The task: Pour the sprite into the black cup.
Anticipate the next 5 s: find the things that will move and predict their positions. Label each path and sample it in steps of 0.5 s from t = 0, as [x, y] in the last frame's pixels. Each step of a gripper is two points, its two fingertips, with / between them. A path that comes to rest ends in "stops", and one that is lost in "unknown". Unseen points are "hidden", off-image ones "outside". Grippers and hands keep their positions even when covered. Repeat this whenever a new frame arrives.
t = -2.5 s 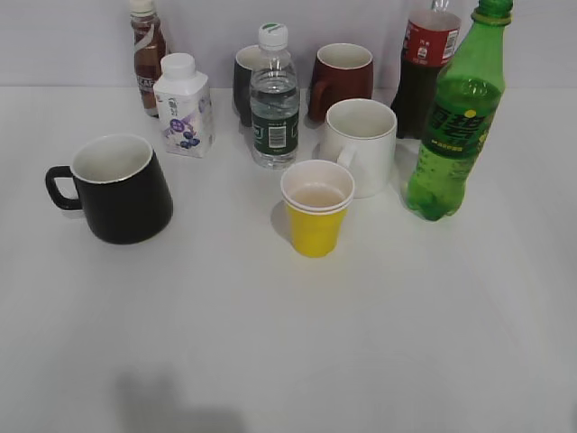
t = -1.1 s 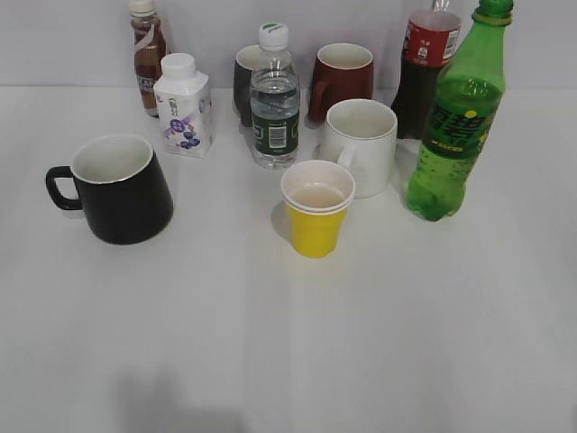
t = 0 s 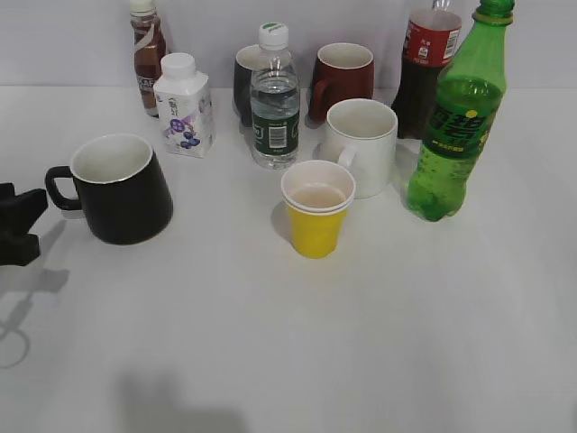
black mug: [116, 189] [115, 179] [114, 169] [110, 158] [94, 139] [79, 122] [90, 133] [149, 175] [197, 149] [208, 143] [209, 145]
green Sprite bottle: [457, 117] [457, 117] [457, 117] [457, 117] [457, 117] [457, 117] [459, 116] [454, 106] [408, 51] [384, 38] [378, 26]
robot's left gripper: [15, 194]/[43, 199] [44, 185]/[70, 188] [87, 166]/[90, 167] [64, 111]/[68, 112] [31, 78]/[35, 79] [31, 79]/[35, 80] [47, 85]/[51, 87] [114, 119]/[118, 122] [165, 83]/[169, 86] [166, 85]/[171, 88] [169, 86]/[174, 89]
robot's right gripper: outside outside outside outside outside [475, 153]/[532, 135] [414, 127]/[457, 112] [410, 116]/[440, 91] [382, 69]/[402, 20] [364, 53]/outside [374, 23]/outside

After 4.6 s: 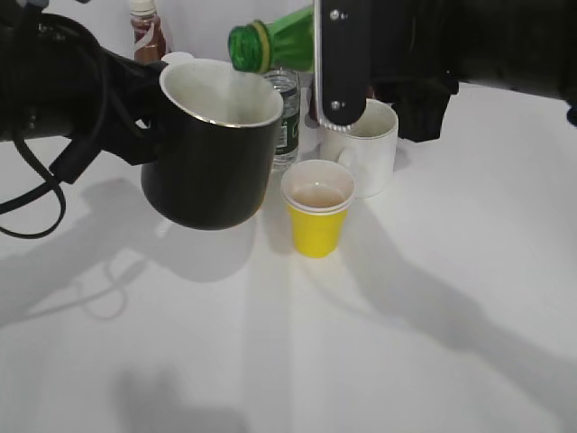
black mug: [208, 143] [210, 145] [211, 146] [210, 148] [210, 143] [208, 140] [175, 158] [143, 176] [131, 184] stops
green Sprite bottle: [380, 38] [377, 23] [374, 9] [374, 3] [374, 37] [376, 69] [428, 83] [481, 96] [492, 109] [480, 121] [469, 132]
robot's left gripper: [167, 85]/[171, 88] [169, 86]/[174, 89] [169, 87]/[173, 90] [168, 90]/[172, 93] [168, 90]/[172, 93] [163, 76]/[167, 79] [76, 96]/[81, 97] [88, 161]/[92, 162] [86, 169]/[97, 170] [61, 189]/[81, 191] [50, 164]/[72, 168]
robot's right gripper: [363, 51]/outside [374, 18]/outside [372, 1]/outside outside [374, 21]/outside [352, 90]/[375, 45] [472, 53]/[511, 44] [458, 92]/[495, 84] [451, 96]/[488, 86] [437, 127]/[472, 118] [421, 140]/[466, 128]

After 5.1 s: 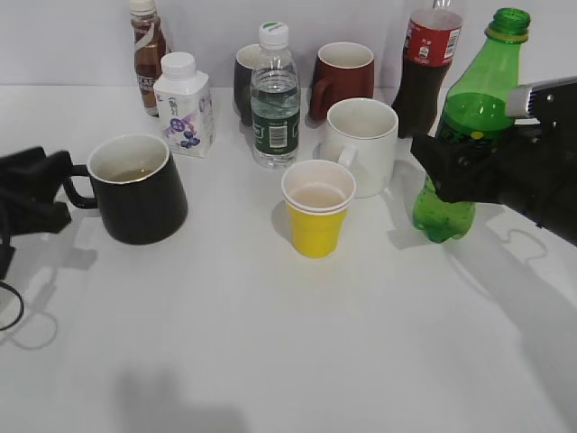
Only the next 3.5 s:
robot's left gripper: [45, 156]/[67, 159] outside/[3, 95] outside stops
robot's right gripper: [419, 143]/[469, 129] [462, 10]/outside outside stops

